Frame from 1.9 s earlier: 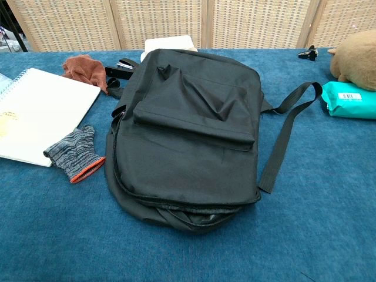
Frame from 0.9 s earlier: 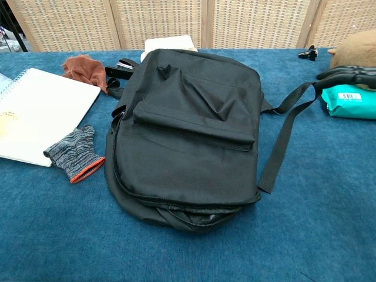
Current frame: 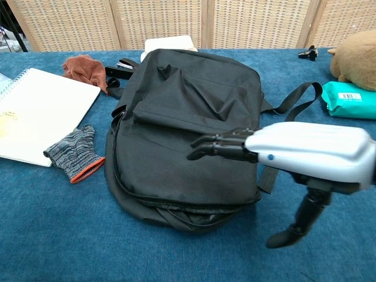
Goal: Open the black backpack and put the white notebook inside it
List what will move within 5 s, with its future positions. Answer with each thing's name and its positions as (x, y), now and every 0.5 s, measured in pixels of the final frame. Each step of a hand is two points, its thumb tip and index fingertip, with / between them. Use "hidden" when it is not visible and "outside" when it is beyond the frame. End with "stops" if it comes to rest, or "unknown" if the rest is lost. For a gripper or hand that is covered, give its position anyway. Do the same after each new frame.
white spiral notebook: (38, 116) (38, 116) (38, 116) (38, 116) (38, 116) (38, 116) (38, 116) (38, 116) (38, 116) (41, 115) (44, 113)
right robot hand: (268, 244)/(188, 157) (211, 224)/(150, 143) (203, 214)/(153, 146) (205, 206)/(170, 163) (199, 170)/(186, 165) (201, 119)/(192, 106) (205, 80)/(199, 64) (209, 72)/(202, 56) (213, 70)/(207, 54) (217, 70)/(212, 54) (219, 70)/(213, 55)
left robot hand: outside outside outside outside outside outside outside (0, 132)/(5, 92) (0, 132)/(9, 98) (0, 128)/(19, 96) (3, 122)/(27, 94)

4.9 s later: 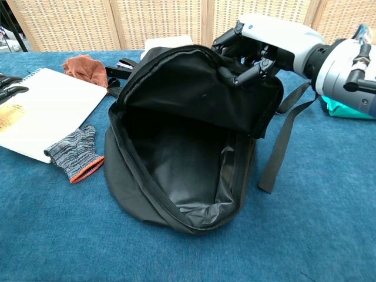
black backpack: (186, 134) (186, 134) (187, 130) (188, 125) (190, 120) stops
white spiral notebook: (45, 113) (43, 110) (39, 88) (39, 70) (58, 71) (92, 73) (143, 102) (181, 117) (184, 146) (178, 140) (168, 124)
right robot hand: (220, 70)/(214, 55) (218, 70)/(212, 55) (223, 63)/(219, 47) (227, 55)/(224, 38) (226, 45)/(223, 30) (223, 46)/(221, 29) (223, 50)/(220, 32) (220, 52)/(217, 34) (220, 51)/(217, 33) (218, 50)/(214, 33) (216, 52)/(212, 35)
left robot hand: (2, 122)/(29, 89) (9, 122)/(18, 113) (4, 84)/(8, 73) (0, 50)/(0, 38) (0, 38)/(1, 26) (14, 47)/(20, 31) (83, 79)/(95, 63) (134, 93)/(148, 79) (144, 127)/(158, 115) (138, 139)/(150, 127) (136, 135)/(148, 125)

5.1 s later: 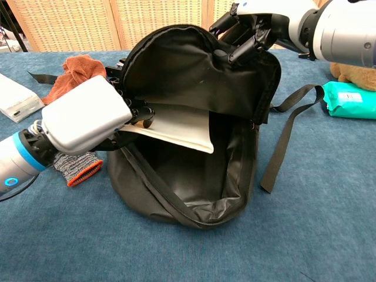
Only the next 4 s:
black backpack: (188, 122) (187, 122) (187, 120) (188, 119) (189, 118) (190, 122) (188, 133) (186, 135) (186, 136)
white spiral notebook: (166, 120) (179, 122) (188, 118) (188, 114) (184, 117) (184, 120) (184, 120) hidden hidden
right robot hand: (215, 53)/(211, 35) (210, 50)/(206, 32) (211, 47)/(206, 29) (215, 44)/(210, 26) (220, 42)/(216, 24) (231, 54)/(227, 36) (242, 97)/(227, 69) (268, 166)/(218, 91) (345, 147)/(288, 61)
left robot hand: (136, 134)/(147, 124) (155, 143)/(165, 133) (167, 139)/(177, 129) (169, 135)/(179, 126) (147, 156)/(184, 95) (77, 164)/(125, 87) (18, 116)/(52, 23) outside outside

